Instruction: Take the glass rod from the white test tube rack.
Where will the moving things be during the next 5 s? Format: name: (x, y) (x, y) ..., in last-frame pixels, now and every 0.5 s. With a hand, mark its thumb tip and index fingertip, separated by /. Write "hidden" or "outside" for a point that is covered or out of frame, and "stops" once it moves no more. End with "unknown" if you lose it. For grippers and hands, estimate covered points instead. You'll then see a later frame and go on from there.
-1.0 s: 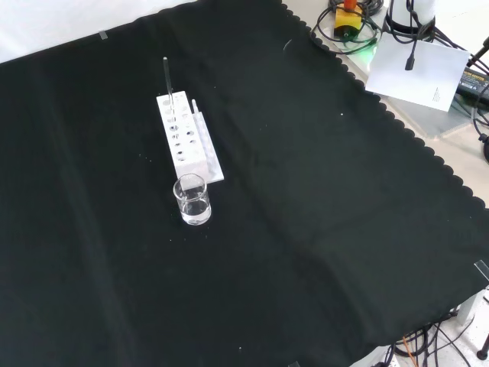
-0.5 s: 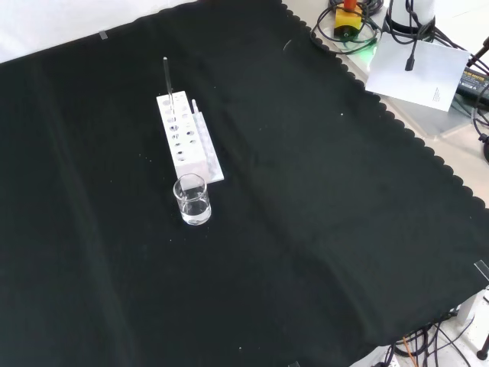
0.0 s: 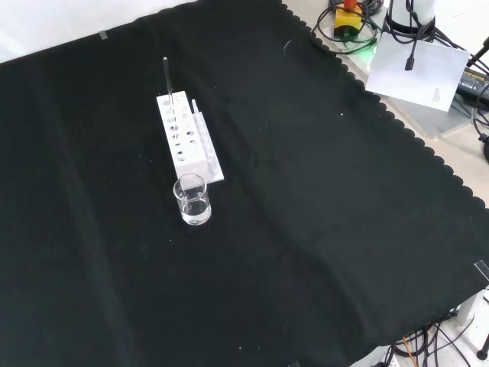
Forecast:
white five-fingered robot hand: outside outside outside outside outside (164, 9)/(105, 0) (164, 18)/(108, 7) (169, 31)/(116, 21) (175, 42)/(125, 37) (184, 52)/(138, 52) (187, 64)/(152, 69)

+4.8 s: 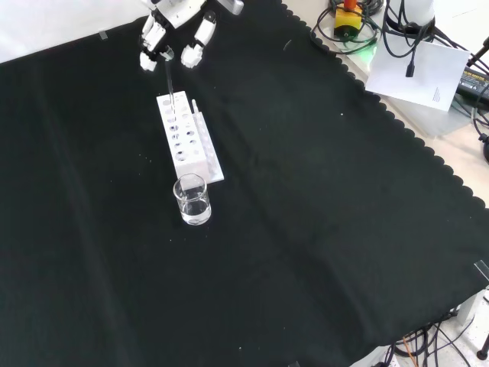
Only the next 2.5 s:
clear glass rod: (172, 99) (172, 99) (172, 99) (170, 91) (168, 84) (167, 76)
white five-fingered robot hand: (189, 62)/(148, 66) (183, 68)/(157, 73) (179, 70)/(161, 76) (176, 60)/(160, 66) (174, 51)/(159, 56) (171, 42)/(158, 47)

